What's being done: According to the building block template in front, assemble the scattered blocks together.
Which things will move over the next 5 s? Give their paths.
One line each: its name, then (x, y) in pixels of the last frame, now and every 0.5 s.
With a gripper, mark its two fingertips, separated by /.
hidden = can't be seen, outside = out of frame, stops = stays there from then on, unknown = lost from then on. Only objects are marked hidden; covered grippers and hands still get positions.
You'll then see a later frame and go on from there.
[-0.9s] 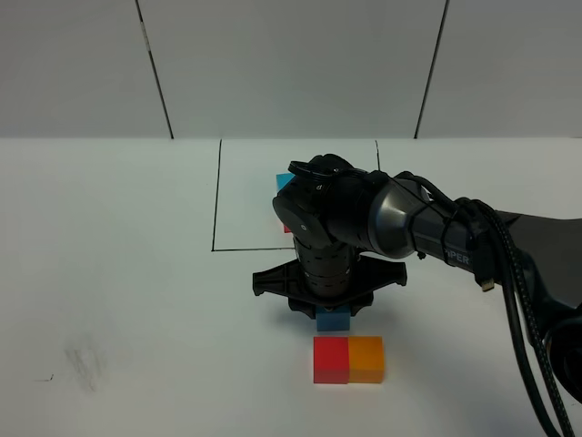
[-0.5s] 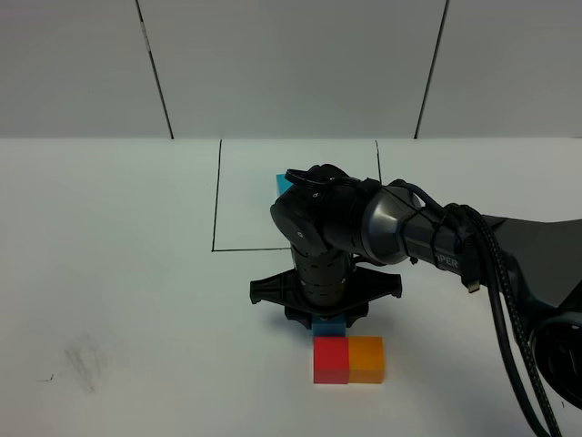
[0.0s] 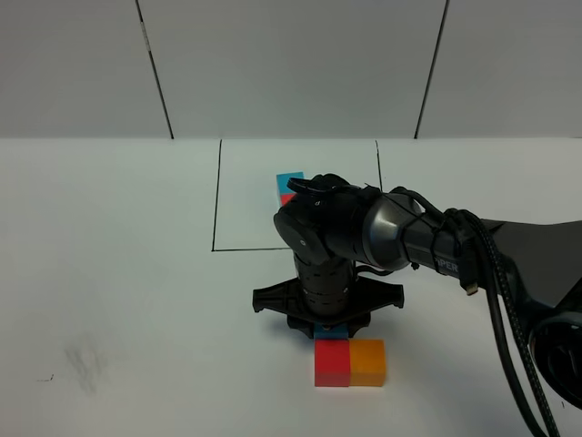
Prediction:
black robot gripper: (311, 336)/(352, 335) (308, 338)/(350, 337) (307, 338)/(349, 336) (306, 337)/(348, 335) (284, 319)/(354, 310) outside outside outside outside outside outside

